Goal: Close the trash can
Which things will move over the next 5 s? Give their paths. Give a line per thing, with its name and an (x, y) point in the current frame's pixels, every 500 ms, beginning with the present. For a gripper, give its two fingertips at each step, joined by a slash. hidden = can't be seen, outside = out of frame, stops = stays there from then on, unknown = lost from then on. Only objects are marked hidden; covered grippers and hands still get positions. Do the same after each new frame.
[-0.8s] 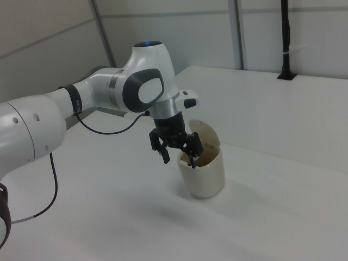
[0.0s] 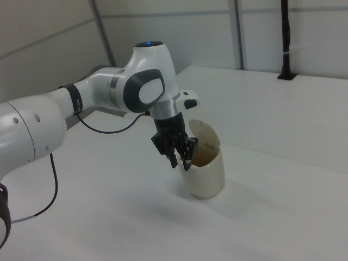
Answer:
cream trash can lid: (204, 133) (204, 133) (204, 133) (204, 133) (204, 133) (202, 140) (199, 147) (199, 154) stops
gripper: (188, 169)/(176, 167) (182, 168)/(182, 168) (192, 146)/(192, 146) (203, 112)/(202, 112) (208, 118)/(207, 118) (206, 124)/(206, 123) (201, 144)/(201, 144) (196, 159)/(196, 159) (197, 157)/(196, 157) (194, 151)/(183, 148) (197, 156)/(174, 151)

